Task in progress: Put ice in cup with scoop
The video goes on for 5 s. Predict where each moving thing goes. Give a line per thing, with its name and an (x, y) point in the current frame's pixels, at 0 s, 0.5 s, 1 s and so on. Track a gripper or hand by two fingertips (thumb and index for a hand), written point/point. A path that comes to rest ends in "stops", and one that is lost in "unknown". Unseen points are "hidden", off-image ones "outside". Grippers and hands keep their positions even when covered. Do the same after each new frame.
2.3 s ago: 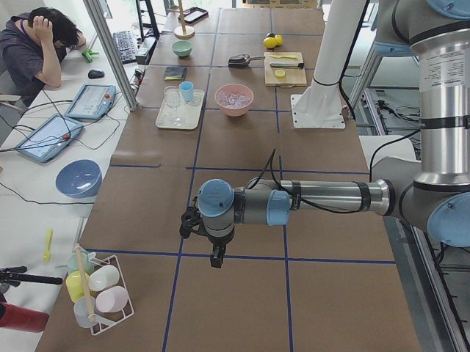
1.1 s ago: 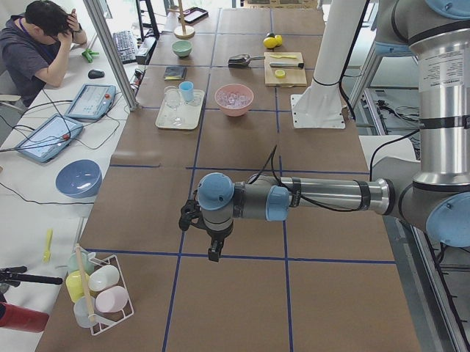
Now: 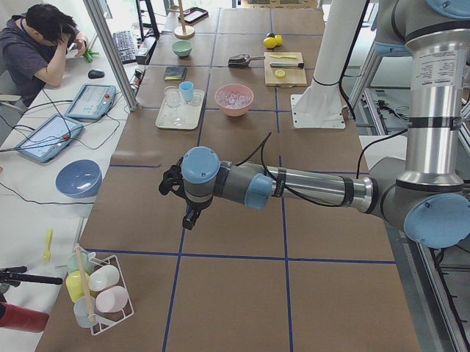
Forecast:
hand on the right: (76, 48)/(77, 56) (74, 46)/(74, 48) (73, 43)/(70, 40) (73, 41)/(70, 37) stops
robot's left gripper: (192, 223)/(205, 200) (186, 204)/(203, 185) (190, 178)/(211, 167) (203, 148)/(223, 143) (215, 130)/(233, 129) (227, 123)/(244, 123) (228, 119)/(245, 119) stops
robot's right gripper: (241, 3)/outside (239, 6)/outside (238, 7)/(236, 1) (238, 7)/(235, 1) (238, 10)/(236, 4) (238, 15)/(235, 9) (238, 22)/(236, 16) (242, 36)/(241, 30) (254, 49)/(253, 42) (260, 58)/(259, 51) (262, 61)/(262, 55)

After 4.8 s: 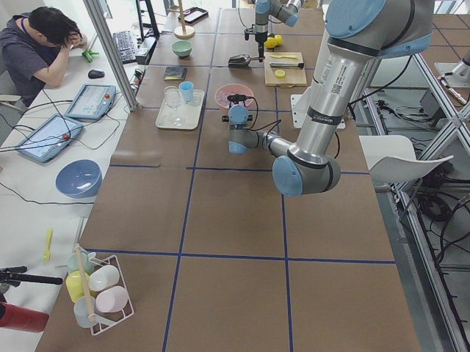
metal ice scoop: (243, 60) (243, 59) (243, 58) (243, 57) (243, 58) (243, 58) (245, 62) (248, 66) (249, 68) (249, 69) (249, 72)
hand on the left: (65, 40)/(72, 34) (65, 39)/(72, 33) (65, 39)/(72, 33) (65, 39)/(73, 33) (64, 35)/(70, 27) (62, 31)/(67, 22) (55, 30)/(61, 20) (50, 30)/(56, 21) (42, 29)/(48, 21) (38, 29)/(45, 20) (34, 28)/(42, 20)
hand on the right: (73, 40)/(71, 34) (74, 40)/(71, 34) (74, 40)/(72, 34) (74, 40)/(72, 34) (73, 35)/(71, 29) (72, 30)/(69, 23) (68, 23)/(64, 15) (65, 19)/(60, 12) (64, 16)/(60, 7) (67, 19)/(63, 11) (70, 22)/(66, 15)
robot's right gripper: (262, 60)/(261, 53) (262, 61)/(262, 57) (262, 60)/(262, 58) (263, 57)/(262, 55) (261, 54)/(260, 53) (262, 54)/(260, 53) (265, 57)/(262, 55) (269, 55)/(266, 53) (268, 51)/(265, 49) (267, 54)/(263, 51) (267, 50)/(264, 48)

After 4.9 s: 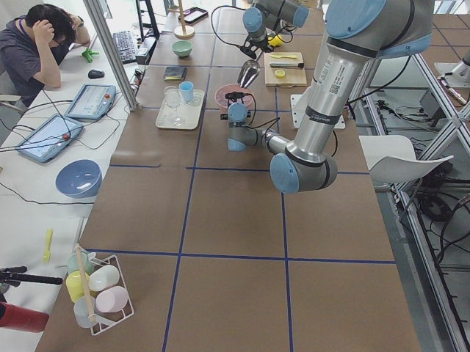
metal ice scoop: (250, 71) (247, 78) (244, 84) (241, 89) (239, 92) (237, 92) (237, 89) (237, 87) (233, 81) (228, 74) (222, 70)
clear ice cubes: (234, 99) (234, 99) (234, 99) (234, 99) (233, 98) (232, 97) (233, 94) (234, 91) (230, 84) (224, 77) (217, 72)
hand on the left: (34, 28)/(43, 20) (34, 27)/(40, 19) (35, 28)/(40, 21) (35, 29)/(41, 24) (39, 30)/(46, 25) (44, 29)/(52, 24) stops
hand on the right: (70, 21)/(66, 14) (64, 25)/(61, 21) (59, 25)/(57, 24) (55, 25)/(53, 26) (54, 25)/(51, 26) (55, 25)/(52, 25) (56, 25)/(53, 25) stops
robot's right gripper: (267, 50)/(264, 48) (265, 55)/(262, 53) (260, 64)/(257, 62) (256, 73)/(253, 72) (253, 80)/(250, 78) (253, 82)/(249, 81) (251, 86)/(248, 84) (253, 81)/(249, 79) (254, 76)/(251, 75) (251, 70)/(249, 68) (246, 66)/(244, 64)

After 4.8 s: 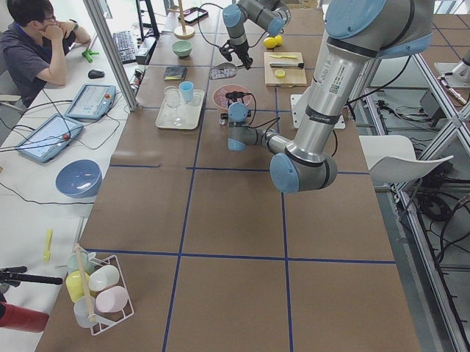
metal ice scoop: (225, 70) (216, 70) (206, 70) (198, 68) (199, 62) (199, 63) (200, 65) (200, 63) (200, 61) stops
clear ice cubes: (221, 73) (211, 72) (201, 72) (194, 71) (195, 65) (196, 66) (196, 69) (196, 67) (196, 65) (194, 68) (190, 74)
hand on the left: (45, 30)/(55, 26) (45, 30)/(55, 26) (45, 30)/(56, 26) (46, 30)/(56, 26) (46, 30)/(56, 26) (46, 30)/(56, 26) (45, 30)/(55, 25) (42, 29)/(52, 25) (39, 29)/(49, 24) (35, 29)/(44, 23) (32, 29)/(40, 24)
robot's right gripper: (249, 67)/(247, 65) (237, 67)/(235, 65) (227, 66)/(225, 63) (223, 58)/(221, 56) (223, 50)/(221, 47) (223, 48)/(221, 46) (223, 48)/(221, 45) (224, 46)/(221, 43) (223, 43)/(221, 41) (222, 40)/(220, 37) (222, 37)/(220, 35)

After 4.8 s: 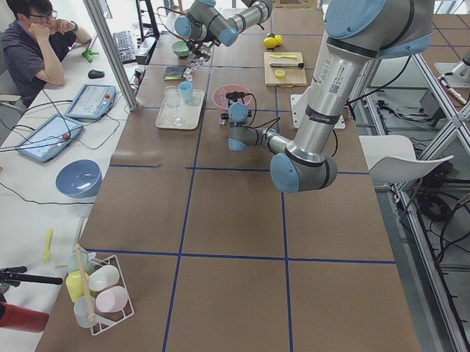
metal ice scoop: (200, 57) (200, 57) (200, 57) (199, 56) (200, 55) (203, 47) (207, 40) (217, 36) (227, 40) (234, 48) (239, 53)
clear ice cubes: (190, 72) (188, 78) (187, 85) stops
robot's right gripper: (222, 38)/(220, 35) (222, 37)/(220, 34) (222, 37)/(219, 34) (222, 37)/(219, 34) (222, 37)/(219, 34) (222, 34)/(220, 31) (229, 32)/(228, 30) (242, 36)/(241, 33) (250, 40)/(250, 38) (257, 52)/(257, 50) (261, 56)/(261, 54)

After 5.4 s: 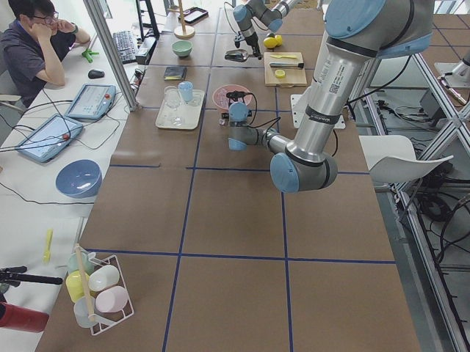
hand on the left: (33, 29)/(42, 24) (33, 29)/(42, 24) (33, 29)/(42, 24) (33, 29)/(42, 24) (33, 29)/(42, 24) (33, 29)/(41, 24) (33, 29)/(41, 24) (32, 29)/(40, 24) (36, 31)/(44, 26) (43, 34)/(51, 30) (84, 53)/(92, 49)
robot's left gripper: (227, 116)/(244, 115) (227, 116)/(244, 115) (228, 116)/(244, 115) (227, 116)/(244, 115) (228, 117)/(244, 116) (227, 119)/(243, 118) (222, 127)/(239, 125) (205, 143)/(223, 140) (185, 158)/(203, 151) (160, 175)/(181, 166) (152, 208)/(169, 190)
robot's right gripper: (261, 58)/(261, 55) (260, 60)/(260, 58) (260, 62)/(259, 55) (255, 59)/(254, 51) (240, 43)/(240, 35) (235, 22)/(232, 14) (242, 6)/outside (247, 3)/outside stops

